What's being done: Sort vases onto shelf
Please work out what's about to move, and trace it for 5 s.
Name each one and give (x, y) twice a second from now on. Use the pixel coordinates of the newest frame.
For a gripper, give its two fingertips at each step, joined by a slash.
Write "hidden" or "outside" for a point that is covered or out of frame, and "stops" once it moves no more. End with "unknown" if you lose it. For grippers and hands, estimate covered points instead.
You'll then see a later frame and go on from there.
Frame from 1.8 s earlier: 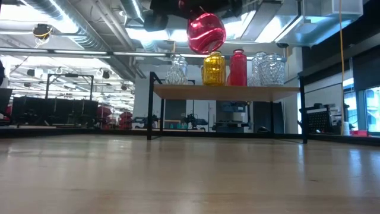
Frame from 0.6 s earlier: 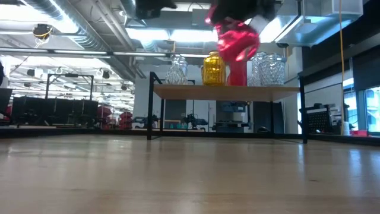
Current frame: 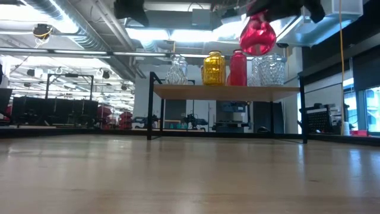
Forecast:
red bulb-shaped glass vase: (258, 33) (252, 51) (244, 63) (242, 67) stops
robot's left gripper: (146, 26)/(151, 0) (146, 26)/(150, 2) (146, 27)/(150, 3) (146, 27)/(150, 5) (147, 27)/(150, 5) (148, 27)/(151, 5) (147, 27)/(151, 5) (147, 27)/(151, 4) (148, 26)/(151, 3) (86, 32)/(76, 7) outside
robot's right gripper: (252, 12)/(256, 15) (249, 34)/(253, 36) (237, 49)/(241, 50) (237, 58)/(241, 58) (235, 58)/(242, 60) (233, 60)/(243, 61) (230, 55)/(244, 57) (231, 51)/(245, 53) (230, 32)/(243, 39) outside outside

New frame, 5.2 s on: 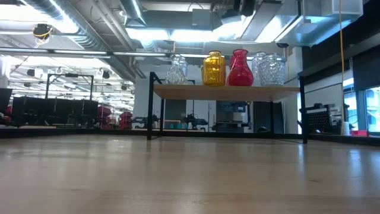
tall clear glass vase: hidden hidden hidden hidden (94, 14) (151, 21) (175, 22) (177, 17) (183, 11) (185, 10) (182, 12)
robot's left gripper: outside outside outside outside outside (143, 9)/(144, 8) (164, 10)/(164, 9) (162, 4)/(163, 4) outside outside outside
robot's right gripper: outside outside outside outside outside outside outside outside outside outside/(163, 4) outside/(162, 6)

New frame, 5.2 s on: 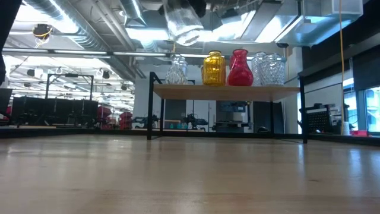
tall clear glass vase: (181, 13) (179, 16) (176, 30) (175, 46) (176, 57) stops
robot's right gripper: outside/(160, 2) outside (162, 15)/(171, 18) (169, 34)/(178, 37) (170, 45)/(179, 48) (169, 50)/(177, 52) (166, 50)/(177, 53) (166, 50)/(178, 53) (164, 41)/(179, 44) (166, 27)/(182, 30) outside

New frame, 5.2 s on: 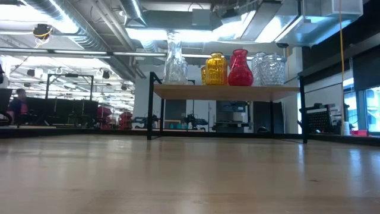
robot's left gripper: outside outside outside outside outside outside outside outside outside (154, 15)/(152, 1) (140, 3)/outside
robot's right gripper: outside (167, 37)/(167, 38) (170, 46)/(170, 46) (215, 25)/(215, 25) (225, 51)/(225, 51) (228, 56)/(228, 56) (227, 57)/(227, 57) outside outside outside outside

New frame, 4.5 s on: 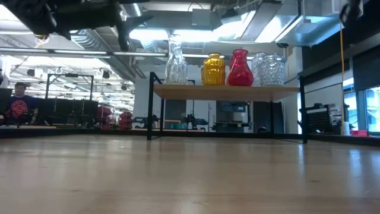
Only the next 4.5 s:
robot's left gripper: (154, 15)/(152, 1) (140, 3)/outside (114, 16)/(109, 3) (113, 90)/(110, 78) (76, 142)/(71, 136) (71, 141)/(64, 136) (79, 140)/(74, 137) stops
robot's right gripper: outside outside outside (294, 59)/(294, 59) (292, 66)/(292, 66) stops

